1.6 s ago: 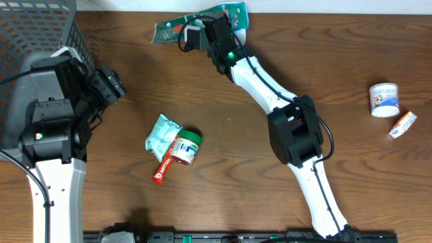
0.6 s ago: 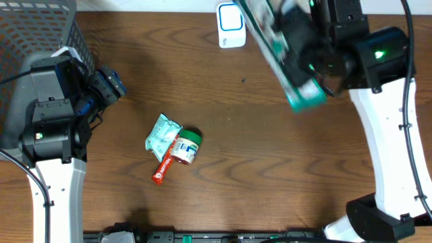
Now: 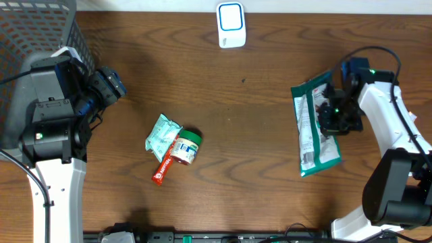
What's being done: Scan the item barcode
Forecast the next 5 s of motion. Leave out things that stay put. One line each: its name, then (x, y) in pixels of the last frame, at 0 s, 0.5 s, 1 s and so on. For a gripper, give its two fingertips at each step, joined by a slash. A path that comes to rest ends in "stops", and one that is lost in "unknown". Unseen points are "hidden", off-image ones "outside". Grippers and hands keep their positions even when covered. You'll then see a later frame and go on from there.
green 3M glove package: (316, 126) (316, 128) (317, 129) (334, 130) (355, 132) stops
white tub with blue label: hidden hidden hidden (384, 100) (389, 100) stops
robot's right gripper: (324, 132)/(324, 132) (326, 133)/(360, 135) (303, 124)/(304, 124) (304, 133)/(304, 133) (331, 135)/(334, 135) (259, 101)/(281, 100) (190, 123)/(221, 130) (178, 139)/(205, 146) (184, 145)/(209, 153) stops

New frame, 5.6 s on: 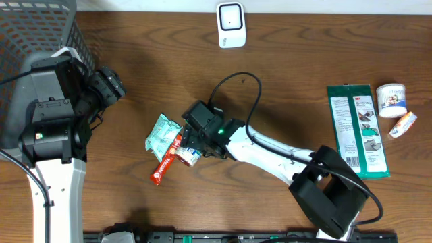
small jar with green lid: (191, 150) (197, 148) hidden hidden hidden (210, 144) stops
robot's right gripper: (183, 139)/(208, 147) (184, 146)/(205, 151) (195, 143)/(215, 138) (191, 146)/(219, 135) (194, 136)/(217, 125) (197, 123)/(215, 115) (199, 137)/(216, 129) (195, 131)/(219, 118) (193, 132)/(217, 117) (197, 148)/(214, 134) (197, 145)/(213, 131)

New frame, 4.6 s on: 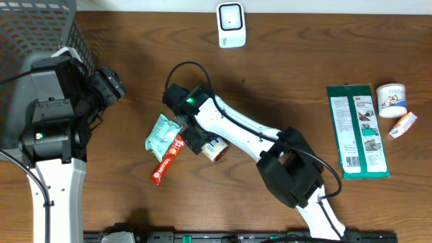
small jar with green lid: (211, 145) (211, 145) (210, 141) (205, 126) (216, 114) (217, 127) (210, 137) (212, 140) stops
robot's right gripper: (197, 148)/(214, 134) (197, 146)/(213, 131) (201, 146)/(213, 135) (189, 122)/(205, 113) (201, 109)/(220, 97) (209, 126)/(225, 118) (191, 141)/(215, 125) (200, 130)/(229, 111) (205, 112)/(239, 92) (194, 135)/(218, 120) (202, 152)/(221, 134)

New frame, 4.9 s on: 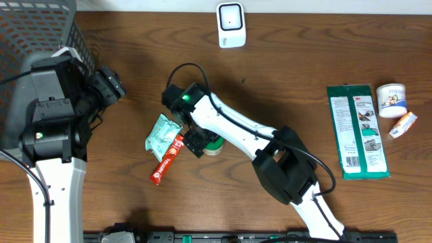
small jar with green lid: (212, 140) (213, 139) (212, 136) hidden hidden hidden hidden hidden (230, 14) (230, 8) hidden
robot's right gripper: (201, 153)/(221, 134) (203, 152)/(220, 137) (204, 144)/(219, 133) (205, 102)/(226, 89) (222, 19)/(248, 13) outside (221, 5)/outside (215, 11)/outside (219, 16)/(234, 6) (220, 12)/(237, 3) (274, 65)/(296, 56)

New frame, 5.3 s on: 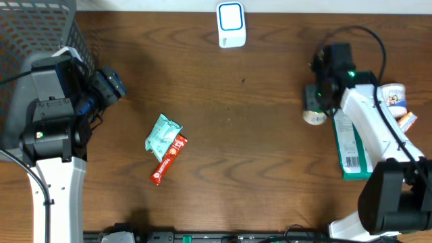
small jar with green lid: (317, 111) (326, 117) hidden hidden (328, 117) stops
mint green wipes packet: (163, 136) (163, 136) (163, 136) (163, 136) (165, 137) (172, 140) (172, 139) (171, 139) (174, 139) (177, 140) (181, 140)
red Nescafe stick sachet: (169, 159) (169, 159) (169, 159) (169, 159) (170, 162) (175, 171) stops
robot's left gripper: (90, 74)/(118, 60) (90, 74)/(118, 60) (90, 74)/(118, 60) (109, 114)/(136, 99) (153, 130)/(154, 130) (161, 111)/(162, 110) (168, 116)/(169, 116) (168, 120)/(169, 119) (174, 121)/(175, 120) (177, 121)/(178, 121) (177, 120)/(178, 119)
robot's right gripper: (304, 99)/(324, 97) (316, 106)/(347, 110) (298, 78)/(327, 81) (232, 111)/(252, 108) (213, 136)/(221, 135) (209, 130)/(209, 130) (195, 133)/(195, 133) (171, 146)/(171, 146) (171, 147)/(171, 147) (184, 154)/(184, 154) (180, 140)/(180, 140)

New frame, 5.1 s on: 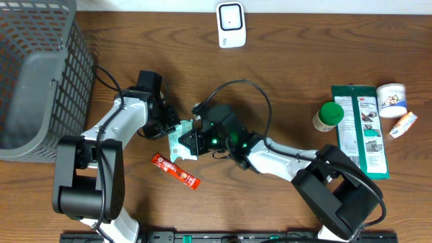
mint green wipes packet: (182, 140) (181, 139) (181, 139) (180, 138) (182, 137) (184, 137) (185, 137) (190, 134) (209, 121) (228, 107) (244, 96)
robot's left gripper: (177, 120)/(178, 119) (177, 120)/(178, 119) (178, 117)/(179, 116) (178, 116)/(179, 115) (175, 113)/(180, 111) (166, 109)/(167, 109) (169, 124)/(170, 124) (177, 125)/(178, 124) (168, 114)/(169, 113) (124, 95)/(129, 92) (111, 101)/(132, 87)
robot's right gripper: (178, 141)/(178, 141) (175, 158)/(175, 158) (178, 154)/(178, 154) (183, 151)/(183, 151) (193, 139)/(203, 138) (194, 124)/(209, 120) (190, 134)/(202, 131) (183, 134)/(188, 133) (197, 133)/(197, 133) (224, 103)/(224, 103) (252, 78)/(252, 78)

